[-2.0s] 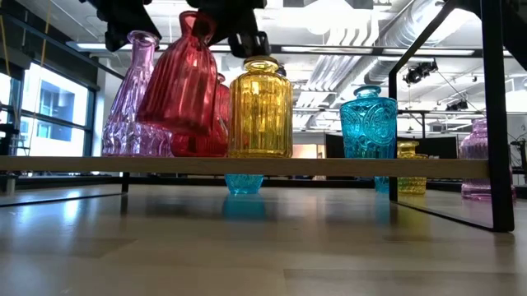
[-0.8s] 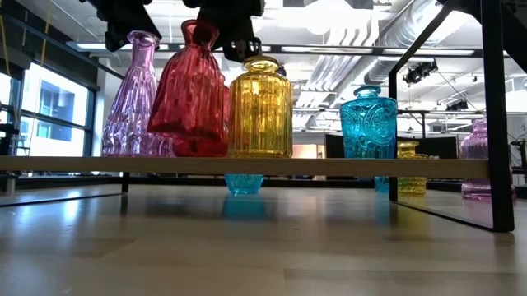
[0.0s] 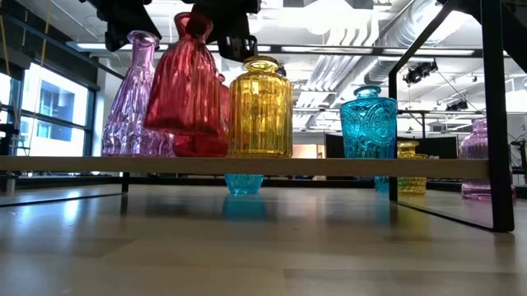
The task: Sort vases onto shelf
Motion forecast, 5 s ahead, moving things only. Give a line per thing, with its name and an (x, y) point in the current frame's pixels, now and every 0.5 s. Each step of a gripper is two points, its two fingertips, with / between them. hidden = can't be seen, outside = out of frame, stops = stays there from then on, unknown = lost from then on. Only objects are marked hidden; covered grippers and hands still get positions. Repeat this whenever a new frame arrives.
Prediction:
red tapered ribbed vase: (186, 78) (186, 103) (186, 103) (186, 103) (186, 103) (186, 103) (186, 103) (185, 103) (183, 104) stops
robot's left gripper: (159, 48)/(161, 40) (159, 48)/(161, 40) (156, 48)/(158, 40) (151, 51)/(151, 43) (148, 46)/(148, 37) stops
robot's right gripper: (192, 33)/(194, 38) (185, 23)/(190, 37) (173, 6)/(179, 21) outside outside outside (186, 28)/(186, 28) (174, 44)/(174, 44) (191, 62)/(191, 62) (196, 66)/(196, 66) (202, 73)/(202, 73)

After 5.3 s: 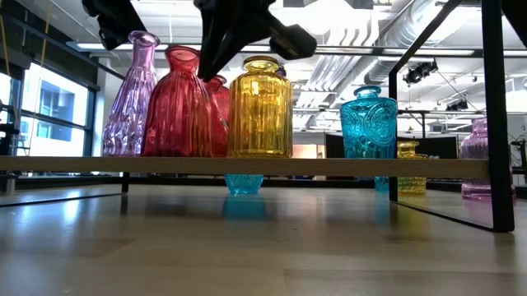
tall red cylindrical vase: hidden hidden hidden hidden hidden hidden hidden (172, 175) (153, 176) stops
robot's left gripper: (147, 44)/(146, 35) (147, 44)/(146, 35) (147, 44)/(146, 35) (146, 45)/(145, 36) (146, 45)/(145, 36) (146, 45)/(145, 36) (146, 45)/(145, 36) (146, 45)/(145, 36) (117, 89)/(116, 87) (98, 124)/(93, 123) (122, 138)/(117, 139)
robot's right gripper: (203, 78)/(203, 78) (203, 75)/(203, 75) (182, 56)/(182, 56) (154, 58)/(154, 58) (159, 65)/(159, 65) (175, 78)/(175, 78) (176, 80)/(176, 80) (176, 77)/(176, 77) (172, 28)/(172, 28) outside outside

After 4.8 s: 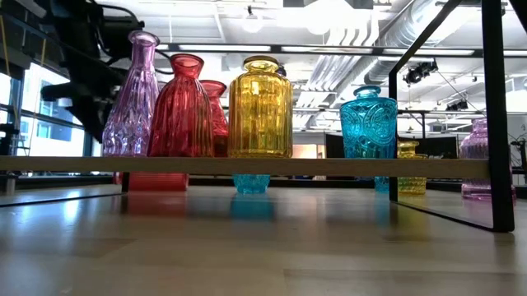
tall red cylindrical vase: (153, 176) (153, 176) (153, 176) (152, 175) (151, 175) (150, 174) (151, 135) (145, 68) hidden hidden hidden
robot's left gripper: (108, 141)/(102, 142) (126, 142)/(115, 143) (128, 159)/(116, 159) (134, 180)/(123, 179) (134, 183)/(127, 183) (119, 180)/(114, 181) (115, 141)/(110, 141) (102, 77)/(99, 75) (121, 3)/outside outside outside

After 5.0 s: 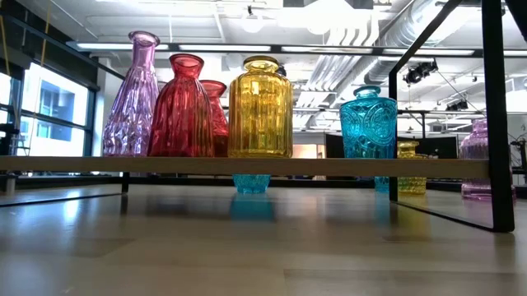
tall red cylindrical vase: hidden hidden (135, 2) (125, 8) (124, 5) (126, 3) (128, 2) (140, 23) (152, 43) (149, 60) (137, 75)
robot's left gripper: outside outside outside outside outside (81, 9)/outside (69, 3)/outside (96, 31)/(67, 13) (108, 49)/(83, 37) (104, 57)/(79, 46) (96, 71)/(70, 61)
robot's right gripper: outside outside outside outside outside outside outside outside outside (186, 23)/(186, 23) (190, 52)/(190, 52)

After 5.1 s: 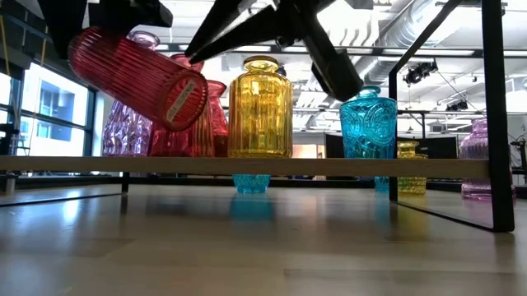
tall red cylindrical vase: (135, 78) (133, 89) (173, 79) (145, 74) (130, 73) (128, 74) (130, 77) (137, 80) (140, 80) (142, 79) (145, 79)
yellow ribbed jar vase: (260, 109) (260, 109) (272, 110) stops
robot's left gripper: (96, 71)/(69, 61) (100, 72)/(73, 63) (136, 53)/(117, 41) (112, 47)/(88, 31) (102, 42)/(76, 23) (103, 42)/(75, 22) (108, 42)/(82, 20) (116, 46)/(92, 25) (126, 47)/(104, 27) (133, 49)/(109, 27) (142, 51)/(115, 24)
robot's right gripper: (189, 58)/(189, 58) (172, 80)/(172, 80) (170, 79)/(170, 79) (169, 80)/(169, 80) (174, 89)/(174, 89) (179, 100)/(179, 100) (181, 102)/(181, 102) stops

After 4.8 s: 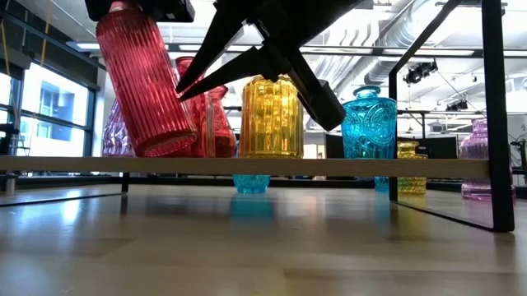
robot's left gripper: (139, 50)/(112, 25) (160, 35)/(137, 5) (160, 35)/(136, 4) (161, 33)/(137, 2) (174, 1)/outside outside outside (80, 39)/(41, 9) (121, 36)/(95, 1) (131, 33)/outside (114, 46)/(88, 13)
robot's right gripper: (181, 106)/(181, 106) (175, 96)/(175, 96) (175, 96)/(175, 96) (171, 81)/(171, 81) (177, 47)/(177, 47) outside outside outside outside stops

